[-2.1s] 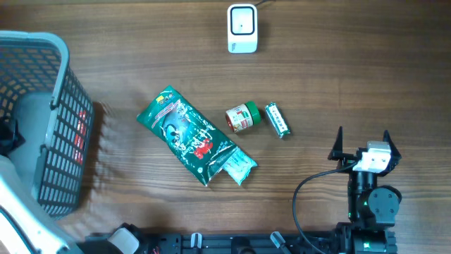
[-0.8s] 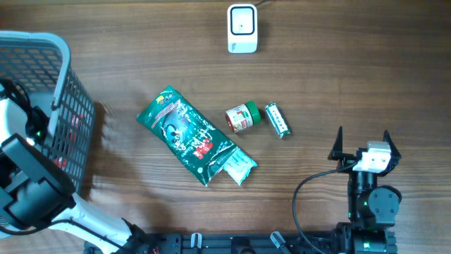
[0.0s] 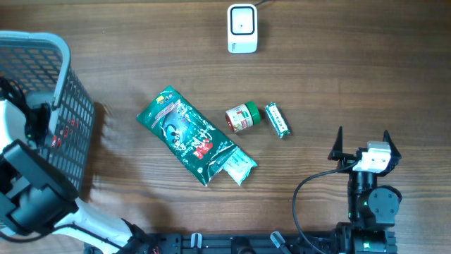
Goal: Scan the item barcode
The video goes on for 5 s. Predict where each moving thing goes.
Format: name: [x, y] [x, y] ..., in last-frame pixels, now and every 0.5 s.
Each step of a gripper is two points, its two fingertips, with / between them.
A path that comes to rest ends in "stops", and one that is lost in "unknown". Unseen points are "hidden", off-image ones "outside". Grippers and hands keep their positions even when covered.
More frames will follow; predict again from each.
red stick sachet: [61, 138] [76, 101] [112, 103] [168, 169] stops
robot's left gripper: [50, 152]/[47, 120] [51, 135]/[51, 135] [145, 105]/[146, 105] outside [12, 80]/[91, 80] [58, 149]/[123, 159] [31, 187]/[105, 198] outside/[28, 176] [86, 131]/[125, 121] [103, 140]/[139, 130] [106, 145]/[141, 134]
robot's right gripper: [341, 128]/[383, 131] [341, 128]/[383, 131] [341, 128]/[383, 131] [341, 128]/[383, 131] [341, 128]/[383, 131] [338, 128]/[379, 131] [306, 143]/[308, 141] [299, 100]/[328, 101] [266, 112]/[298, 100] [264, 118]/[283, 108] [268, 115]/[278, 112]

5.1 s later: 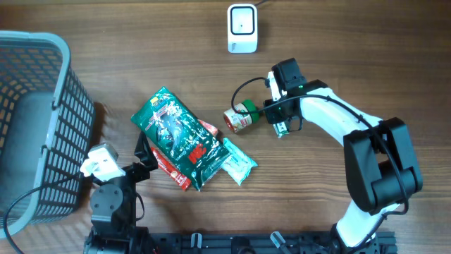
small green and white gum pack: [278, 120] [260, 104] [256, 101] hidden hidden hidden hidden [444, 99] stops
jar with green lid: [242, 116] [242, 116] [242, 116] [242, 116] [242, 116] [242, 116] [242, 116] [242, 116] [246, 108] [253, 95] hidden
robot's left gripper: [106, 145]/[141, 134] [111, 157]/[145, 146] [114, 174]/[149, 163] stops
robot's right gripper: [270, 114]/[278, 112] [252, 95]/[255, 96] [259, 55]/[262, 54] outside [237, 6]/[238, 3] [432, 75]/[437, 75] [353, 26]/[376, 56] [242, 93]/[263, 120] [245, 105]/[258, 120] [260, 57]/[283, 60] [271, 61]/[292, 65]

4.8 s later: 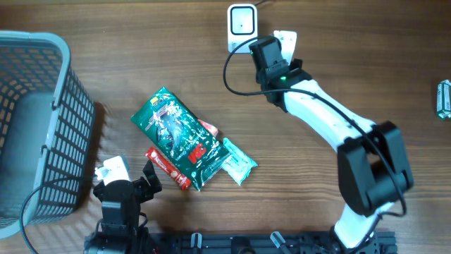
jar with green lid: hidden hidden hidden [272, 87] [270, 87] [269, 86] hidden [267, 92] [267, 93] [268, 99] [270, 104]
robot's right gripper: [269, 62]/[291, 65] [270, 62]/[298, 68] [261, 72]/[291, 75] [272, 68]/[294, 73] [263, 67]/[295, 73] [260, 73]/[288, 78] [253, 97]/[283, 88] [255, 78]/[286, 95] [256, 79]/[286, 93] [257, 90]/[280, 99] [258, 102]/[278, 108]

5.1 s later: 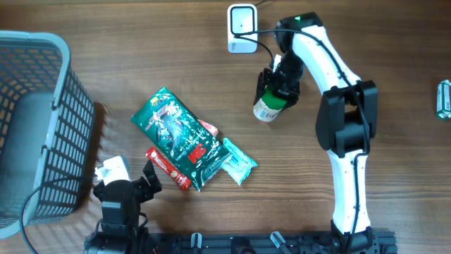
green 3M gloves packet: [181, 138] [181, 138] [181, 138] [181, 138] [181, 138] [181, 138] [181, 138] [181, 139] [185, 140] [211, 115] [241, 97]
jar with green lid: [270, 105] hidden hidden hidden [391, 73] [428, 112] stops
small red and white packet: [204, 132] [204, 132] [204, 132] [204, 132] [204, 132] [204, 132] [204, 132] [204, 136] [202, 152] [199, 157] [199, 157]
robot's right gripper: [256, 104]/[275, 111] [249, 83]/[273, 87] outside [252, 19]/[274, 19] [413, 76]/[430, 93] outside [231, 84]/[259, 80] [173, 122]/[198, 106] [198, 140]/[198, 140] [220, 116]/[220, 117] [251, 108]/[252, 108]

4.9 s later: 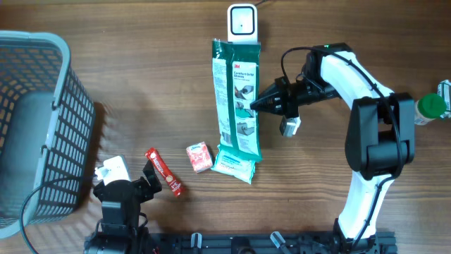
green 3M gloves packet: [237, 99] [256, 89] [269, 98] [300, 93] [336, 83] [372, 73] [398, 73] [412, 74] stops
teal wipes packet: [235, 164] [236, 165] [236, 165] [236, 165] [236, 165] [236, 165] [236, 165] [236, 165] [236, 165] [230, 163] [225, 153]
robot's right gripper: [251, 106]/[251, 106] [267, 102]/[267, 103] [286, 95]/[287, 95] [265, 56]/[265, 57] [258, 45]/[259, 45] [371, 47]/[372, 48] [431, 53]/outside [255, 117]/[284, 128] [244, 163]/[263, 172] [239, 172]/[239, 173] [251, 140]/[251, 140]

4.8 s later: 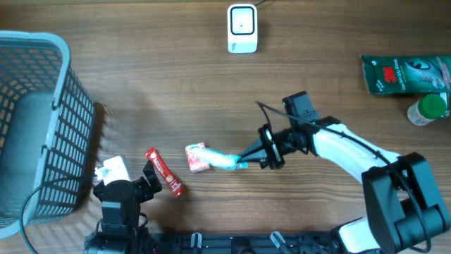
teal wipes packet: [221, 159] [230, 144] [240, 129] [243, 130] [245, 131] [250, 126] [258, 115] [265, 104] [295, 105] [339, 114] [384, 122]
robot's right gripper: [236, 159]/[237, 160] [251, 117]/[264, 138] [249, 138]/[249, 138] [225, 127]/[254, 125] [232, 137]/[243, 125] [196, 127]/[196, 127] [226, 96]/[226, 97] [266, 110]/[266, 111] [251, 38]/[252, 38] [243, 7]/[244, 7] [395, 107]/[396, 108]

